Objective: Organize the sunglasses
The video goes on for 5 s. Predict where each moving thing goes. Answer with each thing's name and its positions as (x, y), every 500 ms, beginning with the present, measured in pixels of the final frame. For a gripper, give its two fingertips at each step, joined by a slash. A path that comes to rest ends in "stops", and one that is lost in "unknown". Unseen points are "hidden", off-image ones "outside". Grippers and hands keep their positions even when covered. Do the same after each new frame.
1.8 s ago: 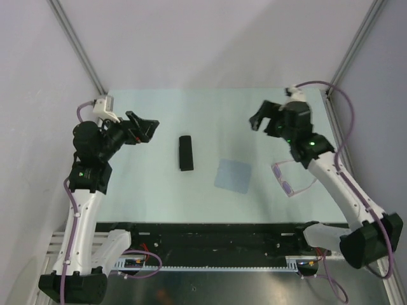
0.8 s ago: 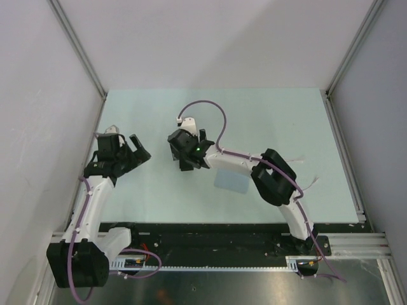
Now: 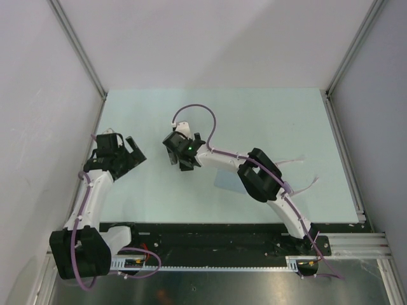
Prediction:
black glasses case: (186, 153) (187, 153) (190, 151) (193, 134) (194, 119) (195, 119) (196, 121) (196, 121) (198, 122) (200, 127) (199, 130)
robot's left gripper: (126, 171)/(144, 158) (129, 172)/(147, 159) (134, 168)/(151, 156) (157, 140)/(169, 135) (169, 112)/(178, 115) (181, 110)/(189, 112) (182, 107)/(186, 107) (185, 107)/(187, 108) (185, 108)/(188, 108) (191, 113)/(193, 114) (190, 113)/(192, 114)
robot's right gripper: (179, 157)/(197, 152) (183, 159)/(195, 155) (186, 162)/(197, 159) (191, 135)/(203, 130) (195, 126)/(207, 120) (195, 129)/(206, 121) (195, 131)/(206, 124) (195, 131)/(206, 124) (197, 131)/(207, 123) (201, 134)/(210, 127) (193, 139)/(210, 128)

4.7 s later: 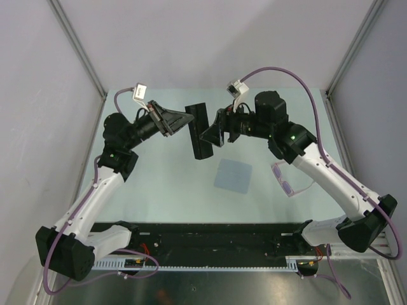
black glasses case: (200, 131) (198, 129) (201, 124) (202, 123) (203, 125) (204, 126) (203, 125) (199, 134) (188, 154) (179, 164) (182, 165)
robot's left gripper: (191, 114)/(193, 115) (189, 113)/(192, 114) (188, 113)/(191, 114) (189, 113)/(192, 113) (190, 113)/(192, 113) (193, 114)/(195, 115) (191, 114)/(197, 115) (181, 126)/(194, 125) (153, 135)/(171, 130) (149, 148)/(167, 142) (152, 154)/(170, 147)
robot's right gripper: (200, 136)/(211, 127) (194, 136)/(211, 128) (202, 132)/(215, 127) (204, 134)/(214, 130) (205, 138)/(213, 133) (208, 139)/(216, 135) (208, 136)/(215, 132) (201, 139)/(209, 138) (191, 152)/(198, 153) (184, 163)/(188, 165) (187, 163)/(191, 166)

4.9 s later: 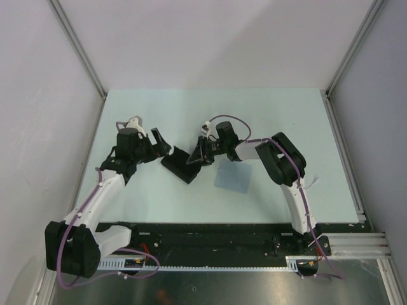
black glasses case: (182, 165) (182, 166) (183, 166) (183, 166) (183, 166) (182, 166) (181, 166) (181, 167) (181, 167) (178, 169) (173, 174)
robot's left gripper: (151, 153)/(169, 147) (153, 158)/(171, 151) (153, 157)/(171, 151) (164, 159)/(177, 155) (186, 179)/(196, 178) (196, 181)/(202, 180) (197, 168)/(205, 167) (199, 165)/(206, 165) (199, 173)/(200, 173) (191, 178)/(191, 178) (184, 186)/(185, 186)
robot's right gripper: (187, 163)/(191, 165) (185, 165)/(193, 167) (193, 157)/(208, 157) (213, 151)/(226, 151) (227, 154)/(240, 154) (229, 154)/(242, 154) (231, 153)/(244, 154) (233, 157)/(246, 158) (234, 157)/(247, 158) (235, 157)/(248, 158) (234, 160)/(247, 162)

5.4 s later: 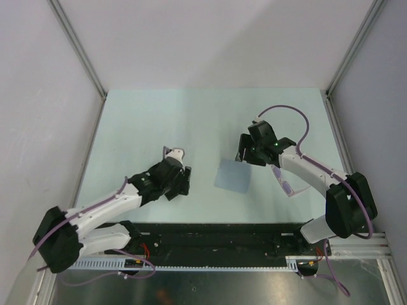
robot's left gripper: (172, 183)/(188, 186) (198, 148)/(217, 152) (218, 154)/(230, 158) (219, 159)/(227, 161) (220, 160)/(228, 162) (222, 160)/(227, 162) (221, 158)/(229, 160) (224, 159)/(227, 160) stops
robot's right gripper: (237, 159)/(251, 162) (246, 160)/(257, 163) (249, 165)/(256, 166) (251, 167)/(257, 168) (249, 163)/(254, 164) (249, 164)/(253, 164) (248, 164)/(253, 165) (249, 165)/(253, 165) (250, 166)/(252, 166) stops

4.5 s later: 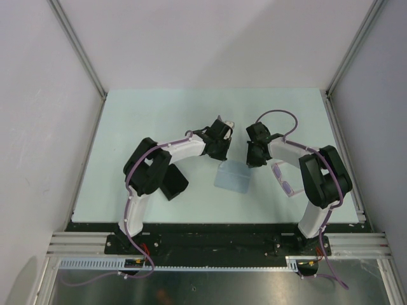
robot's left gripper: (225, 160)/(225, 160) (224, 160)/(224, 160) (221, 164)/(221, 164) (223, 166)/(223, 166) (222, 171)/(222, 171) (221, 172)/(222, 172) (219, 176)/(221, 177) (215, 176)/(222, 179) (196, 166)/(207, 169) (159, 181)/(159, 181) (158, 197)/(158, 197)
robot's right gripper: (250, 166)/(250, 166) (249, 166)/(249, 166) (248, 167)/(248, 167) (248, 171)/(248, 171) (246, 177)/(246, 177) (245, 180)/(248, 180) (243, 181)/(248, 181) (244, 177)/(250, 178) (239, 177)/(246, 177) (234, 178)/(241, 178) (235, 178)/(241, 178)

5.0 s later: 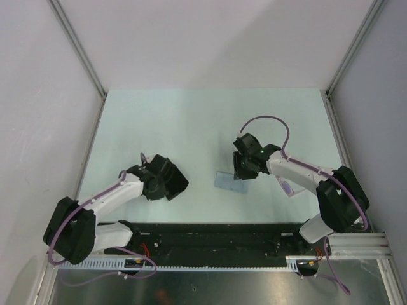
black glasses case: (169, 179) (172, 176) (172, 175) (172, 175) (176, 173) (177, 172) (177, 172) (175, 175) (172, 179) stops
robot's left gripper: (159, 197)/(159, 197) (174, 191)/(174, 191) (159, 182)/(179, 177) (158, 183)/(174, 176) (165, 178)/(173, 177) (172, 167)/(176, 168) (195, 174)/(198, 174) (186, 187)/(189, 187) (168, 187)/(183, 183) (157, 185)/(170, 176) (157, 188)/(165, 183)
robot's right gripper: (235, 178)/(242, 178) (238, 176)/(244, 176) (238, 175)/(245, 175) (239, 174)/(246, 175) (243, 176)/(249, 177) (244, 175)/(251, 175) (247, 173)/(253, 174) (249, 175)/(256, 176) (250, 176)/(256, 177) (253, 174)/(260, 175) (255, 173)/(261, 174)

